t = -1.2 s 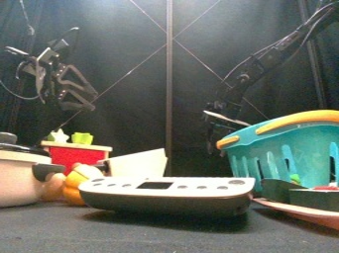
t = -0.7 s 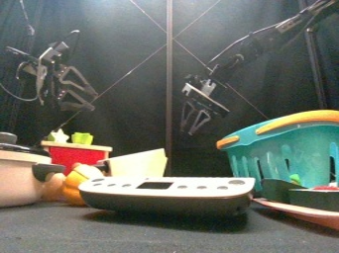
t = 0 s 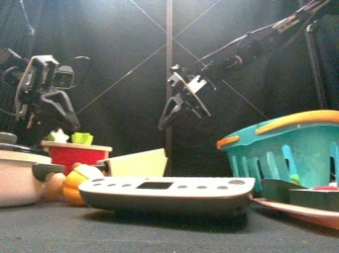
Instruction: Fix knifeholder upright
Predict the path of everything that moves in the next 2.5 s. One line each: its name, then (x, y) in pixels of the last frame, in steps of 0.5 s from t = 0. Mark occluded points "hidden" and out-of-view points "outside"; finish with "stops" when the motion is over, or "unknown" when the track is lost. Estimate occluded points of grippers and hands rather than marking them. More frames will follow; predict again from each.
wooden knife holder: (136, 168) (140, 166) (143, 163) (147, 161) (152, 161) (156, 162)
robot's left gripper: (64, 115) (62, 140) (62, 143) (66, 140) (73, 134) (77, 131)
robot's right gripper: (168, 115) (157, 131) (160, 141) (170, 148) (178, 157) (179, 163)

